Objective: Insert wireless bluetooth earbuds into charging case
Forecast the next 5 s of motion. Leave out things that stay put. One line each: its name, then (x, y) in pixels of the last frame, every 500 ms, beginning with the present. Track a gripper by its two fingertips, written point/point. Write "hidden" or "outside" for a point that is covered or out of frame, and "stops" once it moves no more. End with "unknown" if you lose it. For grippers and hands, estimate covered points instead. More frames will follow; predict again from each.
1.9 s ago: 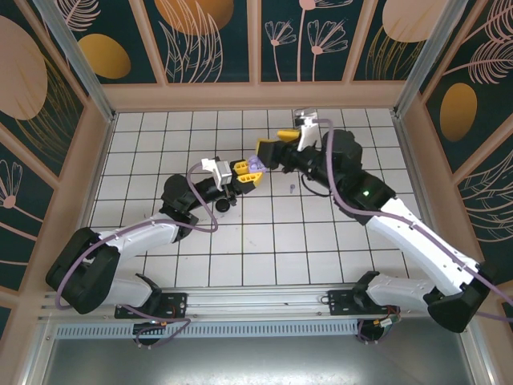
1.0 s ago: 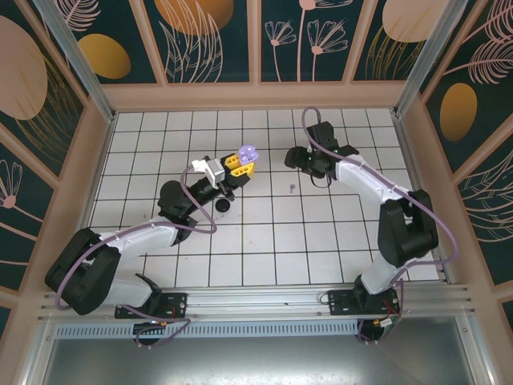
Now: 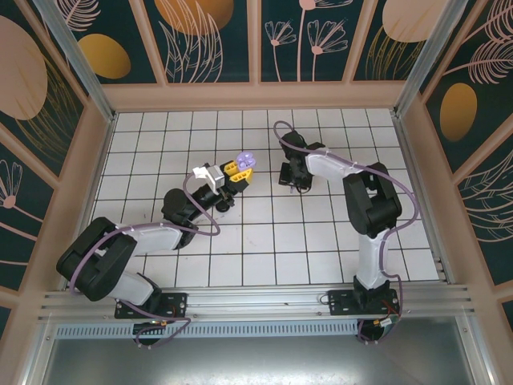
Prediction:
purple earbud charging case: (245, 161) (245, 161) (244, 160) (244, 160) (244, 160) (244, 161) (247, 164) (260, 156) (268, 150) stops
robot's left gripper: (248, 163)/(251, 168) (247, 163)/(250, 168) (247, 163)/(250, 168) (246, 163)/(250, 168) (246, 163)/(250, 168) (246, 163)/(250, 168) (248, 166)/(252, 171) (261, 159)/(263, 164) (272, 152)/(274, 157) stops
robot's right gripper: (285, 182)/(296, 183) (286, 184)/(296, 185) (286, 183)/(295, 184) (284, 185)/(293, 185) (287, 185)/(292, 185) (285, 184)/(290, 184) (289, 150)/(293, 151) (295, 120)/(300, 120) (286, 123)/(291, 122) (276, 136)/(280, 135) (275, 138)/(279, 136)

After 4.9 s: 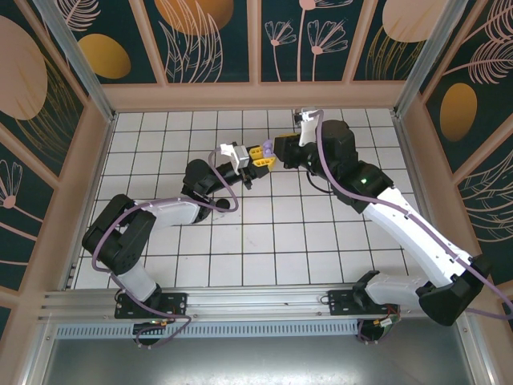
purple earbud charging case: (271, 148) (271, 149) (270, 149) (270, 150) (269, 151) (269, 152) hidden (270, 154) (271, 157) (272, 158) (273, 161)
robot's left gripper: (273, 151)/(275, 157) (274, 153)/(276, 158) (273, 152)/(275, 157) (273, 153)/(275, 158) (272, 154)/(274, 159) (272, 154)/(274, 159) (272, 153)/(274, 158) (272, 156)/(274, 161) (272, 158)/(274, 163) (275, 163)/(277, 168) (273, 162)/(276, 165)
robot's right gripper: (275, 138)/(279, 136) (273, 137)/(277, 136) (273, 138)/(277, 137) (272, 140)/(275, 139) (269, 142)/(273, 141) (267, 143)/(272, 140) (255, 141)/(272, 135) (279, 118)/(291, 116) (267, 134)/(270, 134) (273, 152)/(274, 152) (299, 155)/(304, 156)

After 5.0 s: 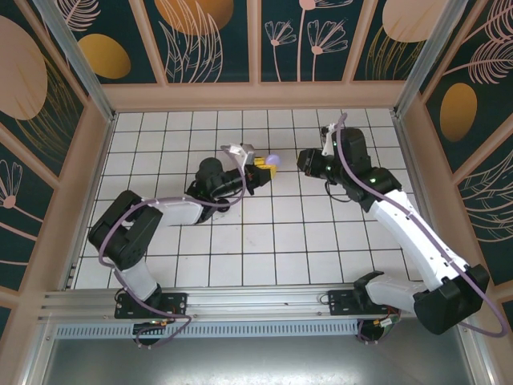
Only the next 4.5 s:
purple earbud charging case: (273, 161) (273, 168) hidden (263, 178) stops
robot's left gripper: (274, 163)/(276, 166) (273, 172)/(276, 172) (265, 180)/(269, 180) (259, 178)/(274, 176) (235, 148)/(258, 148) (192, 123)/(222, 130) (139, 170)/(171, 169) (140, 182)/(169, 179) (139, 171)/(168, 169) (140, 172)/(168, 169)
robot's right gripper: (299, 156)/(304, 157) (302, 165)/(307, 166) (303, 163)/(310, 164) (301, 162)/(313, 164) (303, 147)/(330, 152) (337, 143)/(368, 151) (359, 170)/(387, 181) (353, 173)/(381, 180) (350, 174)/(377, 178) (349, 173)/(376, 177)

